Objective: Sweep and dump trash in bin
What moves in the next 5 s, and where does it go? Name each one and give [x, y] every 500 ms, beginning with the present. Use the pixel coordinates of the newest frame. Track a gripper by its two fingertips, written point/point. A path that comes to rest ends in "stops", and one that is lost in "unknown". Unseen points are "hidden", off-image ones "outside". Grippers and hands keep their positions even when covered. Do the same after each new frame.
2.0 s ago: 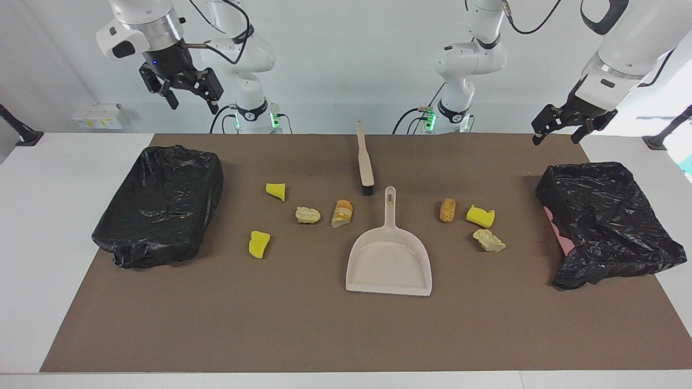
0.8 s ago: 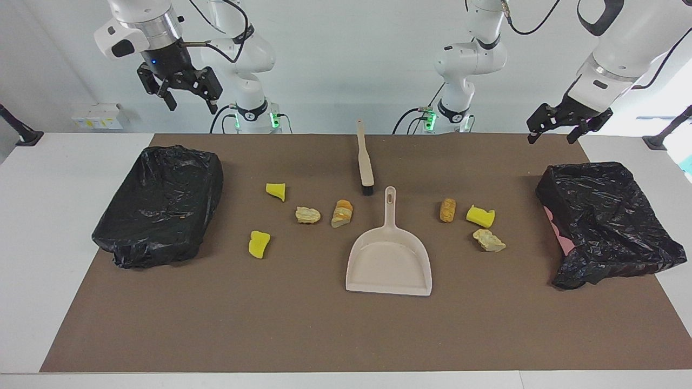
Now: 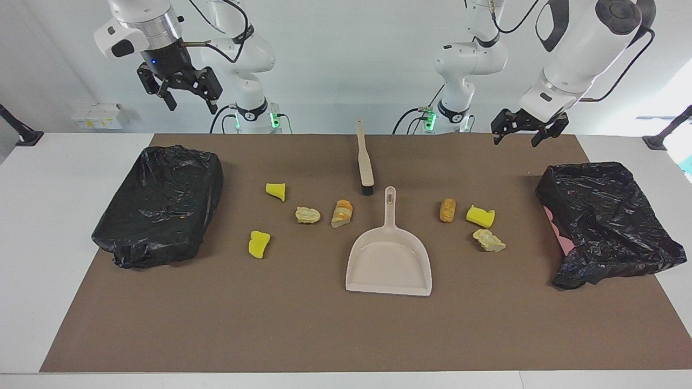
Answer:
beige hand brush: [365, 163] [365, 163] [365, 163] [365, 163] [365, 163] [365, 163] [365, 163] [365, 163] [370, 165] [391, 171] [429, 175]
robot's left gripper: [498, 142]/[533, 144] [476, 149]/[509, 152] [458, 145]/[490, 147] [409, 142]/[440, 143] [370, 138]/[398, 138] [348, 134]/[373, 134] [346, 140]/[371, 140] [349, 147]/[367, 147] [354, 148]/[365, 148] [380, 156]/[387, 155] [417, 153]/[424, 151]
robot's right gripper: [175, 108]/[213, 112] [175, 108]/[213, 112] [175, 108]/[213, 112] [175, 108]/[213, 112] [175, 108]/[213, 112] [176, 108]/[214, 111] [202, 117]/[241, 118] [257, 157]/[294, 159] [313, 194]/[346, 198] [339, 209]/[370, 213] [360, 217]/[391, 221]

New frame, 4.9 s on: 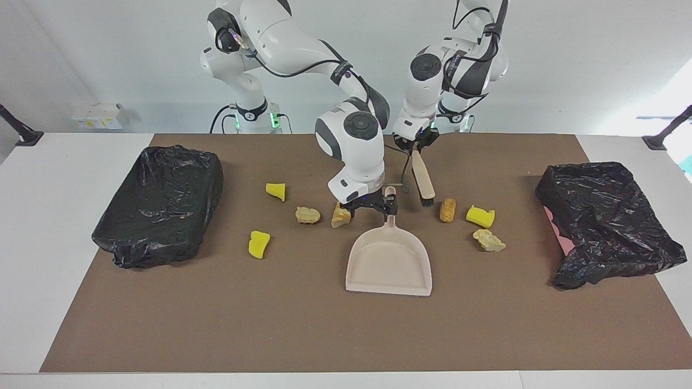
beige hand brush: [422, 175] [452, 176] [502, 188] [511, 200] [507, 210] [480, 215] [461, 210] [460, 204] [446, 200] [408, 203] [404, 211]
beige dustpan: [389, 256] [389, 256] [389, 256] [388, 254] [387, 251] [383, 247] [373, 238] [367, 231] [363, 226] stops
brown bread roll: [447, 210] [447, 210] [447, 210] [447, 210] [447, 210] [441, 208] [429, 204] [429, 204] [419, 205] [383, 213] [356, 221]
yellow sponge piece: [480, 216] [480, 216] [480, 216] [480, 216] [476, 216] [458, 217] [440, 217] [440, 217] [429, 219] [394, 229] [369, 237]
pale pastry piece: [489, 240] [489, 240] [489, 240] [489, 240] [484, 240] [465, 238] [448, 237] [448, 237] [445, 237] stops
robot's left gripper: [410, 154]/[417, 153] [439, 153]/[446, 151] [487, 169]/[494, 168] [513, 176]/[520, 175] [495, 192]/[503, 192] [467, 195]/[474, 195] [451, 194]/[458, 193] [454, 184]/[461, 183] [433, 181]/[440, 180] [391, 187]/[398, 186] [377, 191]/[384, 190]
robot's right gripper: [354, 216]/[385, 220] [373, 214]/[402, 216] [375, 217]/[395, 219] [380, 217]/[390, 217] [369, 214]/[380, 212] [350, 218]/[358, 212] [329, 230]/[332, 220] [324, 232]/[323, 222] stops

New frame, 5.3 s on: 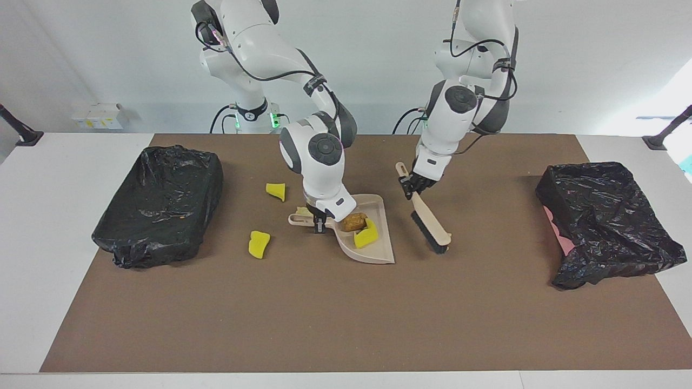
beige hand brush: [428, 217] [430, 219] [424, 220] [400, 211] [402, 209] [396, 193] [382, 174] [377, 166] stops
beige dustpan: [359, 228] [359, 228] [358, 228] [357, 228] [353, 231] [322, 222] [266, 195] [204, 161] [150, 151] [139, 152] [134, 148]
brown bread roll: [354, 221] [353, 221] [351, 221] [348, 220] [343, 221] [313, 210] [261, 181] [202, 146] [151, 138] [173, 163] [171, 175]
yellow sponge piece: [367, 234] [366, 234] [365, 234] [354, 234] [345, 237] [312, 228] [255, 200] [192, 164] [142, 157] [143, 164] [149, 165]
pale pastry piece: [440, 238] [427, 236] [411, 234] [379, 223] [363, 221] [335, 214] [284, 187] [226, 152] [175, 146] [193, 163] [195, 174]
robot's left gripper: [409, 198]/[416, 196] [454, 203]/[461, 202] [423, 198]/[430, 198] [384, 183]/[391, 185] [400, 191]/[408, 191] [389, 174]/[396, 174] [367, 149]/[374, 148] [363, 154]/[380, 152] [386, 173]/[413, 171] [433, 198]/[462, 197] [494, 179]/[527, 182]
robot's right gripper: [318, 231]/[318, 221] [318, 230]/[318, 221] [317, 230]/[318, 221] [317, 229]/[317, 220] [314, 230]/[314, 221] [280, 225]/[283, 215] [224, 176]/[229, 167] [153, 142]/[160, 134] [99, 128]/[106, 120] [89, 125]/[96, 117] [89, 117]/[97, 109]

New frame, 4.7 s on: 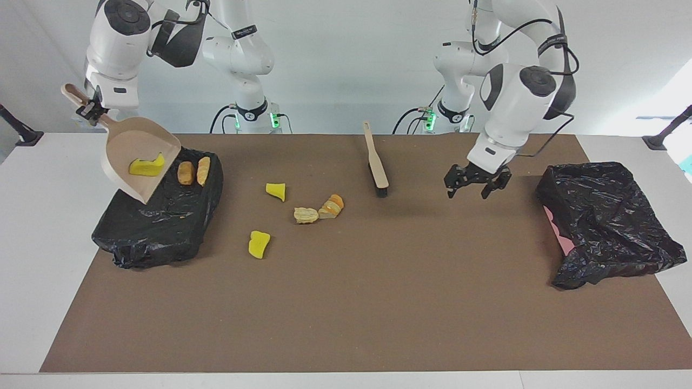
beige dustpan: [137, 152] [132, 146] [134, 142] [147, 146] [206, 179] [284, 213] [342, 243] [382, 257] [386, 261] stops
brown bread roll: [186, 173] [165, 176] [164, 175] [163, 174] hidden [163, 174] stops
yellow sponge piece: [147, 166] [150, 164] [153, 177] [154, 188] stops
pale pastry piece: [203, 171] [192, 176] [190, 176] [189, 176] hidden [189, 176] stops
robot's left gripper: [453, 196]/[484, 196] [500, 170]/[534, 173] [521, 147]/[558, 148] stops
robot's right gripper: [91, 123]/[99, 115] [88, 112]/[96, 104] [87, 103]/[95, 95] [105, 107]/[113, 100] [172, 135]/[183, 130] [273, 169]/[284, 168] [336, 198]/[347, 198] [375, 217]/[386, 217] [370, 222]/[383, 221] [355, 212]/[378, 211] [354, 153]/[378, 151]

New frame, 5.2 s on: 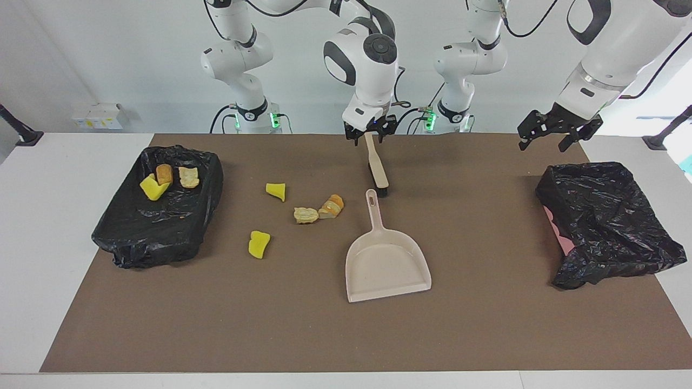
beige hand brush: [376, 165] [376, 165] [376, 165] [376, 164] [364, 154] [330, 149] [286, 160] [264, 168] [263, 175] [270, 181] [282, 182]
beige dustpan: [386, 261] [386, 261] [386, 261] [386, 261] [386, 261] [386, 261] [386, 261] [385, 261] [383, 261] [397, 260] [412, 253]
yellow and green sponge wedge: [276, 191] [276, 191] [276, 191] [276, 191] [276, 191] [276, 191] [276, 191] [276, 191] [277, 191] [285, 194] [297, 197]
robot's left gripper: [524, 147]/[561, 148] [524, 147]/[561, 148] [524, 147]/[561, 148] [527, 146]/[564, 148] [494, 159]/[532, 162] [438, 191]/[472, 192] [387, 212]/[418, 212] [356, 215]/[385, 214] [368, 218]/[378, 217] [377, 216]/[387, 215] [419, 206]/[430, 209]
robot's right gripper: [357, 144]/[379, 141] [354, 139]/[373, 136] [361, 140]/[378, 137] [365, 140]/[374, 138] [358, 128]/[365, 127] [321, 115]/[329, 116] [283, 126]/[290, 129] [262, 137]/[269, 139] [268, 141]/[275, 143] [279, 149]/[286, 151] [289, 151]/[296, 152]

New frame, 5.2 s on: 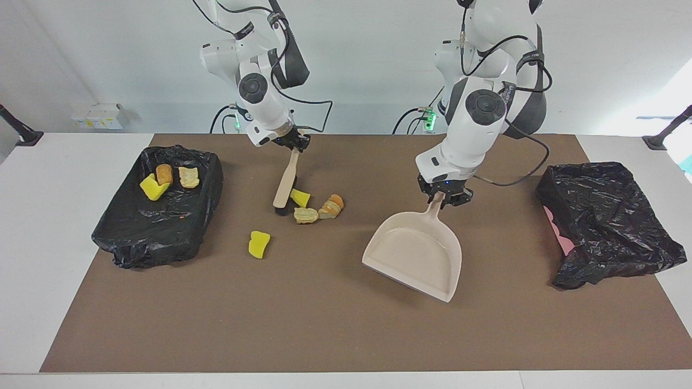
beige hand brush: [287, 182] [292, 180] [293, 180] [295, 180] [306, 176] [322, 173] [330, 176] [284, 205] [253, 219] [243, 225] [265, 221]
beige dustpan: [416, 250] [409, 228] [396, 211] [379, 204] [372, 204] stops
yellow and green sponge wedge: [301, 198] [305, 199] [306, 199] [308, 199] [316, 198] [327, 198] [333, 199] stops
yellow sponge piece: [258, 244] [258, 244] [258, 244] [258, 244] [258, 244] [258, 244] [258, 244] [258, 244] [258, 244] [265, 242] [281, 236]
robot's left gripper: [431, 202]/[441, 207] [453, 198]/[459, 207] [438, 189]/[441, 198] [416, 184]/[419, 192] [411, 185]/[413, 192] stops
robot's right gripper: [294, 149]/[301, 150] [298, 149]/[305, 150] [298, 149]/[305, 150] [299, 149]/[305, 150] [306, 146]/[313, 146] [323, 139]/[330, 139] [325, 143]/[332, 142] [279, 170]/[287, 170] [246, 187]/[255, 186] [230, 193]/[239, 192] [270, 185]/[278, 183]

